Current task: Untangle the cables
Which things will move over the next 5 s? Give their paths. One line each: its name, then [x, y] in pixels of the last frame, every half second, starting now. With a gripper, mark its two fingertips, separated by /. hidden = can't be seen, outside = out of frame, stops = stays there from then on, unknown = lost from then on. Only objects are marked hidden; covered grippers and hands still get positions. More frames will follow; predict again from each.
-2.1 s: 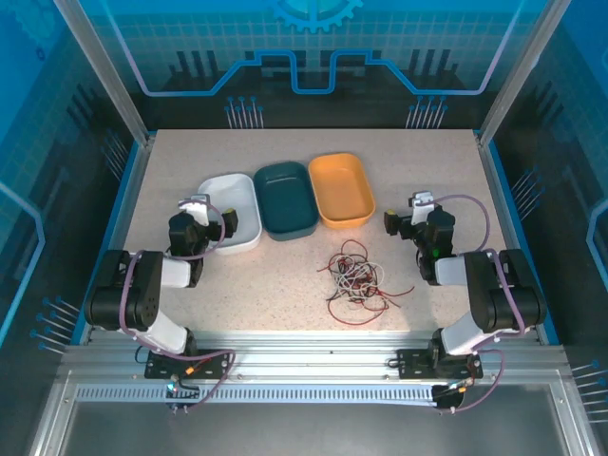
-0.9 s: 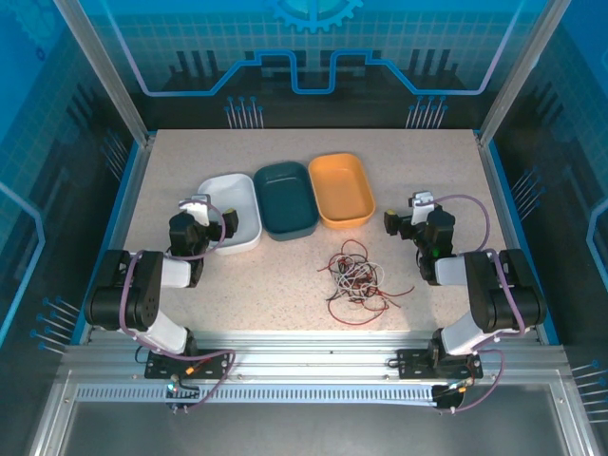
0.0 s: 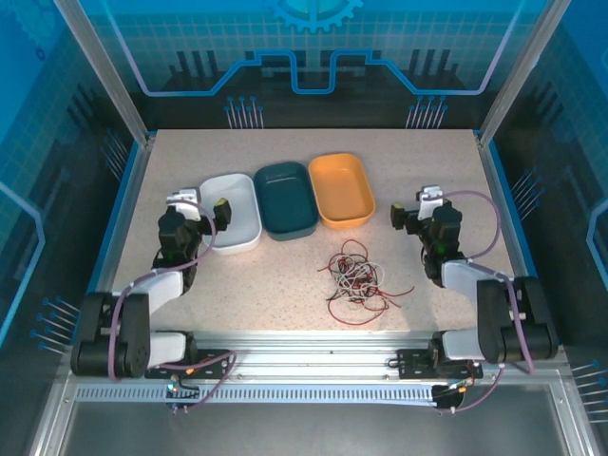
white cable: [353, 275] [353, 275] [353, 275] [353, 275] [353, 275] [352, 275] [345, 274] [329, 270] [318, 264] stops
white cable: [360, 276] [360, 276] [360, 276] [360, 276] [360, 277] [359, 277] [353, 276] [337, 270] [326, 262] [327, 257] [325, 247]
white cable: [356, 277] [356, 277] [356, 277] [356, 277] [356, 277] [356, 278] [350, 278] [336, 275] [326, 269] stops
red cables: [361, 287] [361, 287] [361, 287] [361, 287] [361, 287] [360, 287] [357, 287] [346, 284] [337, 281] stops
black cables: [356, 281] [356, 281] [356, 281] [356, 281] [356, 281] [356, 281] [352, 281] [339, 278] [330, 273] stops
robot's left gripper: [190, 201]/[223, 200] [188, 197]/[218, 189] [266, 229]/[293, 236] [298, 250]/[323, 261] [313, 261]/[334, 268] [329, 254]/[346, 260] [337, 256]/[337, 256] [321, 249]/[321, 249] [299, 244]/[299, 244] [296, 249]/[296, 249] [293, 253]/[293, 253]
robot's right gripper: [399, 204]/[432, 201] [403, 202]/[440, 205] [386, 261]/[413, 263] [379, 279]/[397, 283] [374, 276]/[387, 280] [373, 277]/[381, 279] [370, 278]/[371, 278] [344, 274]/[344, 274] [340, 256]/[340, 256] [352, 243]/[352, 243] [342, 228]/[342, 228]

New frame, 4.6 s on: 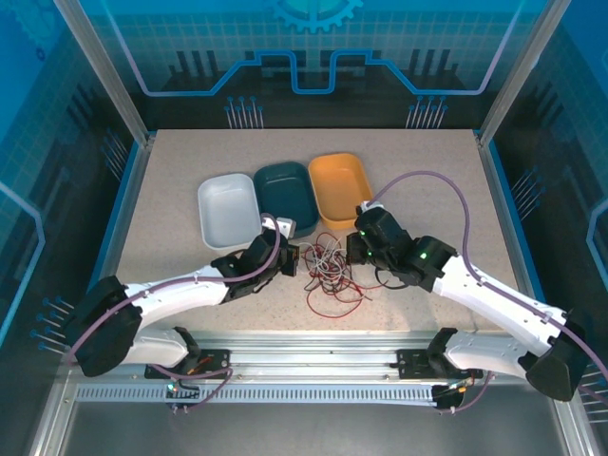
white cable: [319, 262] [318, 261] [317, 260] [316, 259] [316, 258] [315, 257] [315, 257] [315, 255] [311, 249] [320, 227] [334, 214]
white cable: [327, 256] [325, 245] [323, 235] [320, 225] [317, 219] [316, 215] [322, 206] [329, 202] [338, 221] [359, 200] [376, 199]
white cable: [328, 266] [328, 264] [329, 262] [329, 257] [328, 255] [328, 254] [329, 253] [330, 254] [327, 262] [332, 259] [350, 252]
red cables: [336, 279] [336, 279] [335, 281] [333, 284] [329, 285] [324, 286] [323, 287] [322, 289] [319, 295] [319, 291] [326, 283]
black cables: [330, 271] [330, 271] [330, 271] [330, 270] [326, 268] [323, 267] [326, 265] [327, 266] [325, 275] [327, 269] [341, 261]
robot's left gripper: [295, 249]/[295, 249] [293, 255]/[293, 255] [292, 257]/[292, 257] [292, 259]/[292, 259] [294, 259]/[294, 259] [294, 259]/[294, 259] [294, 259]/[294, 259] [294, 259]/[294, 259] [292, 241]/[292, 241] [304, 202]/[304, 202] [318, 189]/[318, 189]
robot's right gripper: [352, 241]/[352, 241] [340, 223]/[340, 223] [336, 203]/[336, 203] [329, 191]/[329, 191] [324, 180]/[324, 180] [325, 177]/[325, 177] [338, 159]/[338, 159] [343, 156]/[343, 156] [351, 197]/[351, 197] [384, 156]/[384, 156] [405, 158]/[405, 158]

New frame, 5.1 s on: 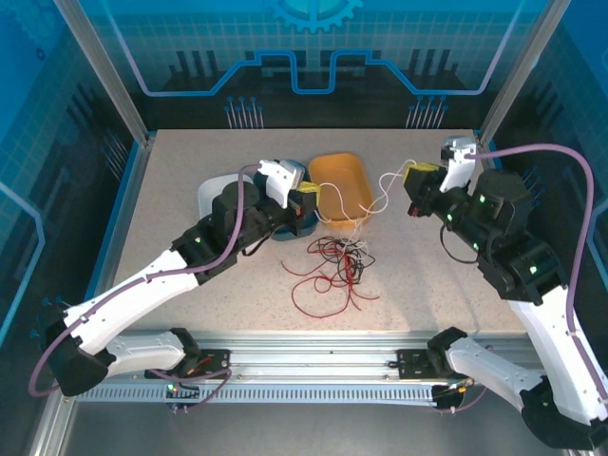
white cable: [336, 212] [329, 196] [296, 164] [295, 154] [323, 161] [346, 172] [345, 183] [349, 197] [351, 205] stops
white cable: [379, 200] [390, 231] [396, 243] [399, 245] [397, 244] [396, 244] [394, 243] [389, 241] [382, 234] [369, 218] [363, 209]
robot's left gripper: [318, 189]/[318, 189] [311, 165]/[311, 165] [280, 125]/[280, 125] [271, 104]/[271, 104] [323, 116]/[323, 116] [338, 141]/[338, 141] [336, 162]/[342, 164] [325, 161]/[353, 172] [295, 186]/[323, 197] [308, 243]/[328, 258] [319, 252]/[333, 261]
robot's right gripper: [408, 167]/[408, 167] [419, 209]/[419, 209] [445, 228]/[445, 228] [448, 231]/[448, 231] [436, 228]/[436, 228] [434, 228]/[434, 228] [432, 226]/[432, 226] [426, 225]/[426, 225] [417, 214]/[417, 214] [393, 191]/[393, 191] [385, 177]/[385, 177]

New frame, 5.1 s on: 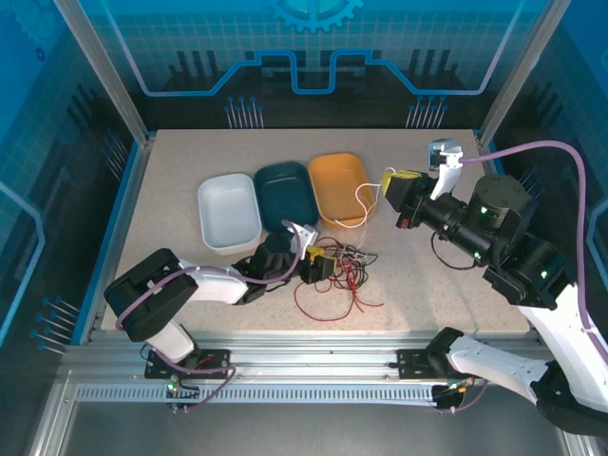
white cable: [363, 208] [365, 203] [382, 192] [399, 180] [415, 166] [422, 154] [424, 146] [427, 145] [423, 147] [421, 150] [419, 159]
white cable: [353, 254] [352, 253] [354, 252] [357, 251] [361, 250] [367, 248] [374, 247] [378, 252] [380, 252] [384, 254] [370, 248]
robot's left gripper: [323, 252]/[336, 261] [338, 251]/[348, 260] [340, 254]/[347, 260] [341, 256]/[346, 260] [340, 257]/[346, 261] [338, 256]/[347, 263] [353, 240]/[361, 251] [366, 241]/[371, 251] [377, 242]/[380, 249] [382, 245]/[382, 245] [365, 234]/[365, 234]
robot's right gripper: [386, 175]/[386, 175] [387, 170]/[387, 170] [407, 158]/[407, 158] [435, 138]/[435, 138] [457, 112]/[457, 112] [467, 101]/[467, 101] [472, 81]/[472, 81] [479, 80]/[479, 80] [464, 83]/[464, 83] [462, 85]/[462, 85] [464, 94]/[464, 94]

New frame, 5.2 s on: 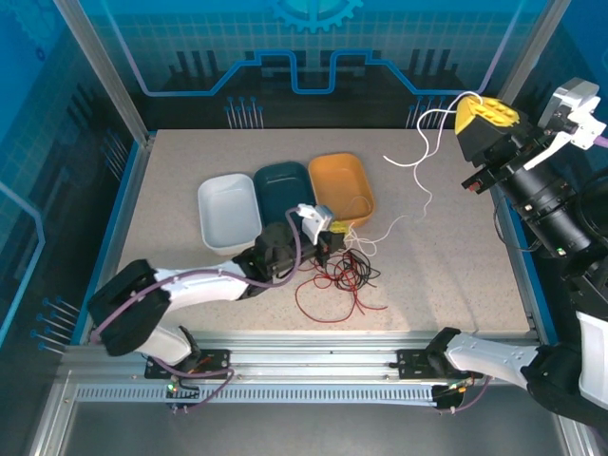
white cable: [419, 164] [407, 166] [453, 162] [454, 140] [415, 134] [377, 129] [338, 123] [340, 148] [342, 168] [343, 185] [343, 194]
white cable: [359, 242] [313, 258] [291, 261] [291, 261] [294, 263] [297, 264] [300, 266] stops
robot's left gripper: [348, 229]/[348, 229] [296, 253]/[296, 253] [272, 256]/[272, 256] [273, 259]/[273, 259] [279, 259]/[279, 259] [283, 261]/[283, 261] stops
robot's right gripper: [462, 101]/[462, 101] [463, 114]/[463, 114] [511, 114]/[511, 114] [476, 94]/[476, 94] [399, 68]/[399, 68] [381, 60]/[381, 60] [367, 70]/[367, 70] [360, 87]/[360, 87] [349, 127]/[349, 127] [352, 157]/[352, 157] [344, 178]/[351, 176]

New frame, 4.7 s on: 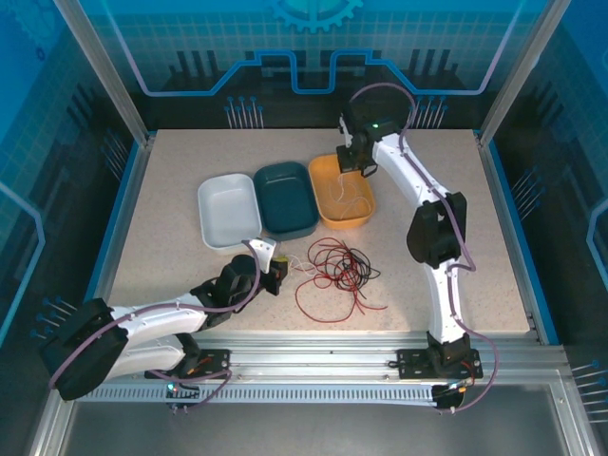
white cable: [301, 265] [303, 266] [304, 266] [307, 264] [310, 261] [311, 248] [333, 208] [344, 195] stops
robot's left gripper: [286, 260]/[286, 260] [287, 263]/[287, 263] [290, 261]/[290, 261] [292, 258]/[292, 258] [297, 257]/[297, 257] [303, 245]/[303, 245] [322, 199]/[322, 199] [345, 179]/[345, 179] [347, 185]/[347, 185] [337, 179]/[341, 179] [329, 177]/[340, 177]
robot's right gripper: [350, 166]/[350, 166] [343, 184]/[353, 182] [347, 195]/[347, 195] [336, 187]/[347, 185] [339, 198]/[349, 196] [316, 241]/[325, 238] [335, 241]/[355, 236] [351, 240]/[383, 238] [371, 247]/[405, 253] stops

